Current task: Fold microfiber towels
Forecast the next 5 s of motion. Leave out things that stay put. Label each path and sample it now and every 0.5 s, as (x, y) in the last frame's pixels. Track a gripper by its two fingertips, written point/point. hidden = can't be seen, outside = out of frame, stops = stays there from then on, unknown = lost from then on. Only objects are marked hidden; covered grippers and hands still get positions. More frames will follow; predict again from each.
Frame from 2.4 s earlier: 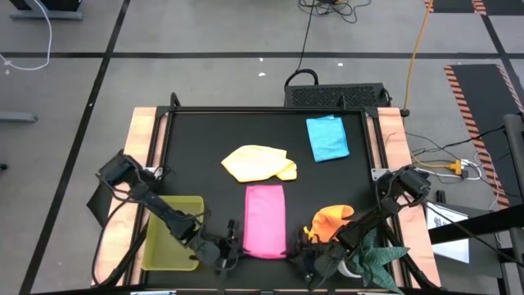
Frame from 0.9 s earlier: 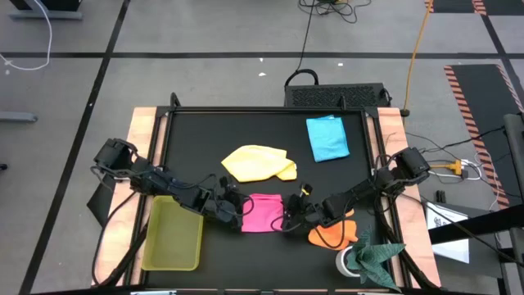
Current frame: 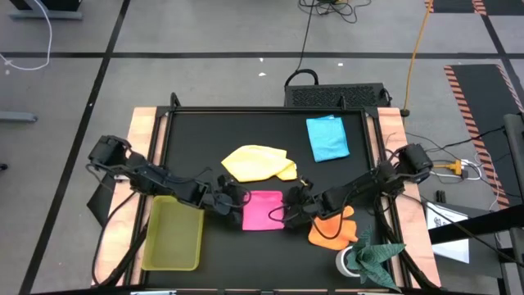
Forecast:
left gripper: (251, 191)/(250, 196) (245, 189)/(243, 200) (258, 192)/(260, 201) (261, 193)/(263, 201) (260, 194)/(262, 202) (258, 193)/(259, 201) (256, 192)/(257, 200) (254, 194)/(257, 205) (257, 197)/(259, 205) stops
right gripper: (281, 199)/(281, 202) (285, 217)/(278, 227) (277, 215)/(275, 224) (275, 217)/(272, 223) (274, 213)/(272, 217) (275, 204)/(275, 207) (277, 195)/(278, 198) (272, 211)/(272, 215) (273, 222)/(273, 224) stops

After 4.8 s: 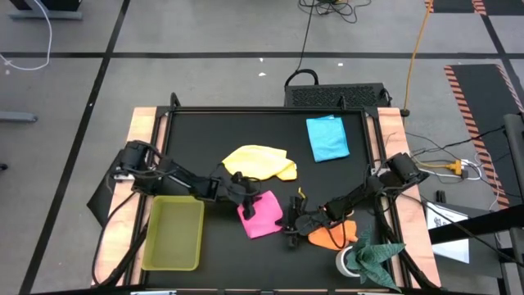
pink microfiber towel: (261, 215) (263, 216) (260, 213) (259, 212) (259, 212) (260, 221) (262, 230) (265, 231) (267, 232) (268, 229) (270, 225)
left gripper: (261, 192)/(263, 197) (255, 206)/(255, 213) (253, 202)/(254, 210) (255, 200)/(256, 208) (258, 199)/(259, 206) (258, 204)/(259, 211) (258, 208)/(259, 215) (258, 214)/(258, 220) (272, 210)/(273, 218) (269, 209)/(268, 215) (262, 213)/(260, 216)
right gripper: (275, 221)/(275, 224) (276, 223)/(276, 226) (275, 230)/(275, 236) (269, 227)/(271, 235) (262, 221)/(265, 232) (265, 229)/(267, 238) (268, 237)/(269, 243) (275, 237)/(276, 240) (279, 237)/(280, 240) (285, 225)/(283, 237) (283, 219)/(289, 231)

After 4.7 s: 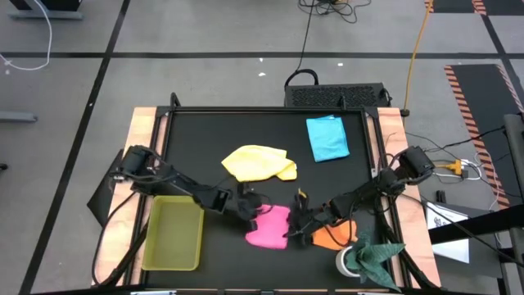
pink microfiber towel: (269, 227) (270, 226) (272, 228) (273, 231) (273, 231) (274, 225) (276, 218) (273, 212) (274, 210) (273, 209) (268, 207)
left gripper: (264, 210)/(262, 214) (263, 216)/(262, 219) (267, 219)/(266, 221) (265, 215)/(264, 217) (260, 220)/(259, 222) (260, 219)/(260, 221) (262, 222)/(261, 224) (258, 219)/(257, 221) (259, 220)/(259, 223) (259, 216)/(258, 221) (253, 212)/(256, 219)
right gripper: (287, 219)/(283, 235) (284, 224)/(288, 235) (285, 230)/(286, 239) (280, 221)/(283, 229) (277, 215)/(279, 221) (278, 219)/(278, 222) (274, 210)/(274, 213) (275, 214)/(275, 216) (280, 215)/(280, 218) (285, 221)/(287, 226) (283, 225)/(286, 234)

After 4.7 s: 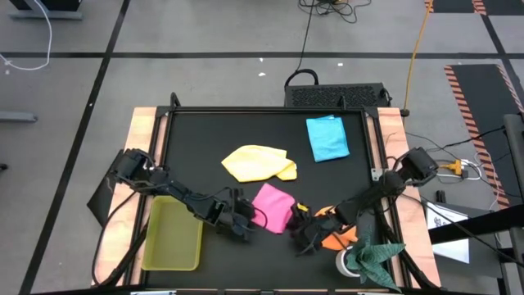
pink microfiber towel: (271, 208) (265, 206) (262, 205) (262, 205) (262, 205) (261, 215) (258, 225) (258, 225) (256, 225) (267, 235) (262, 230)
left gripper: (255, 211)/(255, 216) (250, 212)/(256, 220) (253, 216)/(259, 224) (266, 222)/(266, 226) (268, 224)/(267, 226) (263, 234)/(262, 236) (257, 237)/(256, 239) (255, 234)/(255, 237) (255, 234)/(255, 236) (259, 229)/(258, 232) (255, 206)/(254, 209)
right gripper: (286, 224)/(287, 229) (281, 227)/(284, 237) (279, 229)/(284, 242) (282, 231)/(288, 244) (282, 231)/(289, 244) (279, 232)/(284, 244) (272, 226)/(277, 240) (270, 222)/(275, 237) (273, 226)/(276, 234) (278, 238)/(279, 241) (276, 203)/(277, 206)

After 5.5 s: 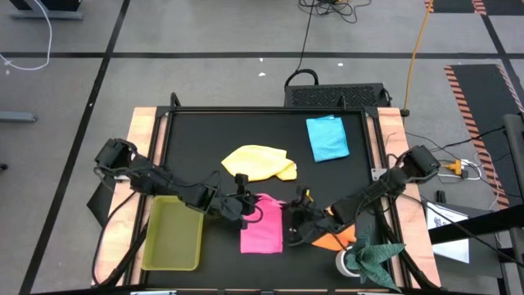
left gripper: (262, 197)/(261, 199) (260, 196)/(259, 200) (257, 194)/(257, 203) (256, 195)/(255, 207) (256, 199)/(255, 204) (255, 201)/(254, 203) (255, 201)/(254, 204) (253, 202)/(253, 205) (251, 191)/(250, 193) (247, 192)/(246, 197) (244, 210)/(244, 216)
right gripper: (280, 203)/(281, 206) (280, 199)/(280, 202) (279, 197)/(279, 200) (279, 198)/(279, 200) (280, 198)/(280, 201) (284, 195)/(282, 204) (284, 194)/(284, 204) (286, 200)/(286, 205) (287, 191)/(287, 194) (286, 193)/(286, 196) (286, 207)/(286, 210)

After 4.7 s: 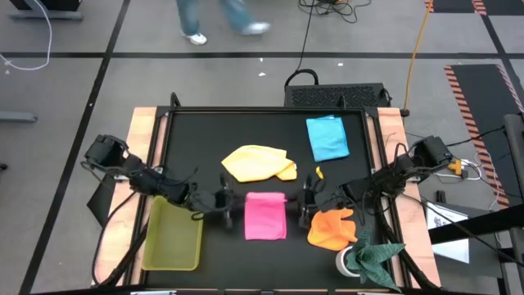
left gripper: (246, 197)/(245, 202) (243, 218)/(243, 225) (240, 223)/(239, 234) (249, 219)/(248, 234) (254, 218)/(252, 231) (247, 216)/(247, 222) (246, 214)/(244, 218) (245, 223)/(244, 227) (245, 234)/(245, 239) (246, 229)/(246, 233) (247, 219)/(247, 223)
right gripper: (285, 197)/(285, 201) (286, 214)/(286, 217) (279, 215)/(280, 219) (279, 209)/(280, 213) (279, 208)/(279, 212) (279, 207)/(279, 211) (281, 206)/(281, 211) (281, 213)/(282, 219) (281, 223)/(282, 228) (278, 221)/(280, 225) (275, 216)/(276, 219)

